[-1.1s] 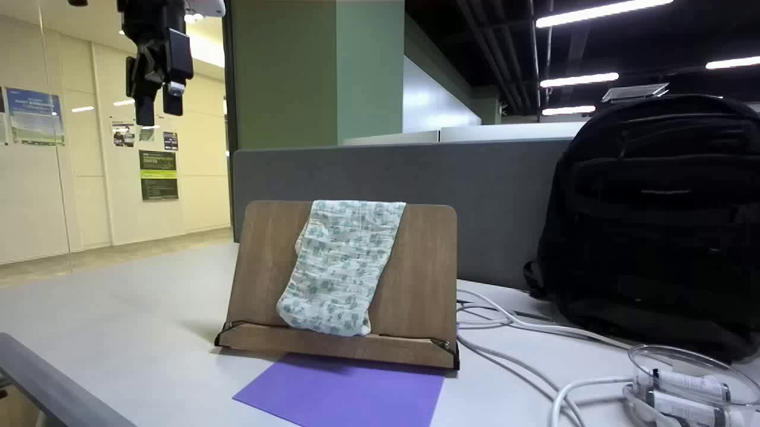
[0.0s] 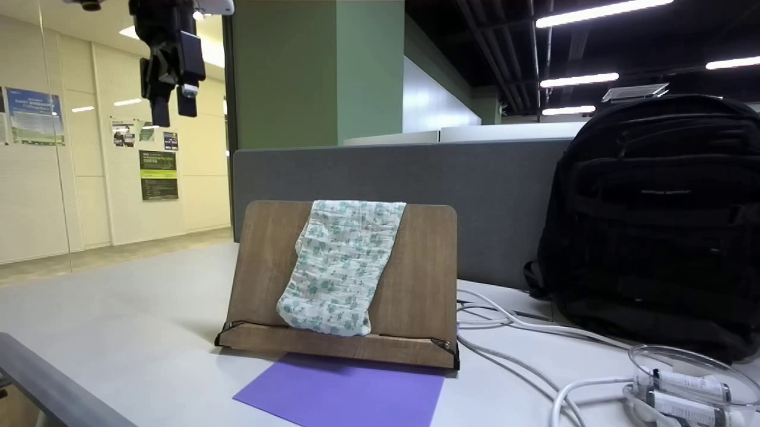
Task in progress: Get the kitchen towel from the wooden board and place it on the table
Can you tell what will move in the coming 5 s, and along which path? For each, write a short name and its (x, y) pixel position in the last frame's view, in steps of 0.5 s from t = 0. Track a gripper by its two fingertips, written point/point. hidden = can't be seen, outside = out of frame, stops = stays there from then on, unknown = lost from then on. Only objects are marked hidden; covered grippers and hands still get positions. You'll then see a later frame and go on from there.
black two-finger gripper: (160, 126)/(188, 116) (212, 136)/(248, 129) (264, 146)/(308, 142) (272, 156)/(323, 151) (293, 171)/(346, 163) (298, 200)/(349, 191) (301, 215)/(348, 210) (316, 224)/(339, 223) (326, 223)/(334, 223) (312, 224)/(336, 223) (290, 219)/(334, 217)

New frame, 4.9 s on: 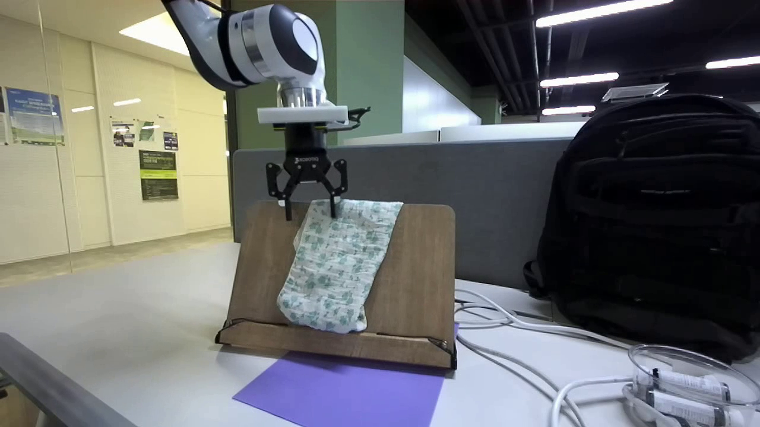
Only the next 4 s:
white and green patterned kitchen towel: (337, 264) (338, 261) (337, 257) (336, 253) (340, 249) (349, 243) (334, 288) (318, 356) (315, 372)
black two-finger gripper: (289, 219)/(334, 217) (297, 218)/(336, 214) (304, 214)/(329, 211) (311, 210)/(322, 208) (320, 199)/(325, 199) (333, 183)/(336, 185) (326, 195)/(329, 200) (310, 212)/(318, 224) (308, 210)/(319, 228)

